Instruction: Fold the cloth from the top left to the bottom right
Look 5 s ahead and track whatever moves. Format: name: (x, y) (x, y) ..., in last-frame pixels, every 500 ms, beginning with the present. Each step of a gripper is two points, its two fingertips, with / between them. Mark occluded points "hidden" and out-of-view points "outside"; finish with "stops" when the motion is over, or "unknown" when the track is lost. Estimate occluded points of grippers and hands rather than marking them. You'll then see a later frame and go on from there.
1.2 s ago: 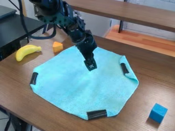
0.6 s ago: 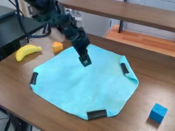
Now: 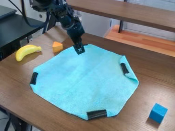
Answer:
light blue cloth with taped corners: (85, 81) (85, 81) (85, 81) (85, 80) (85, 79) (87, 80) (89, 85) (89, 86) (89, 90) (88, 94) (88, 97)
black robot gripper: (81, 53)/(78, 46) (84, 52)/(81, 45) (87, 51)/(83, 44) (88, 50)/(85, 46) (87, 51)/(86, 49) (91, 58)/(90, 57) (104, 82)/(102, 80) (110, 97)/(108, 96) (115, 102)/(112, 101) (120, 105)/(116, 104) (123, 107)/(119, 106)

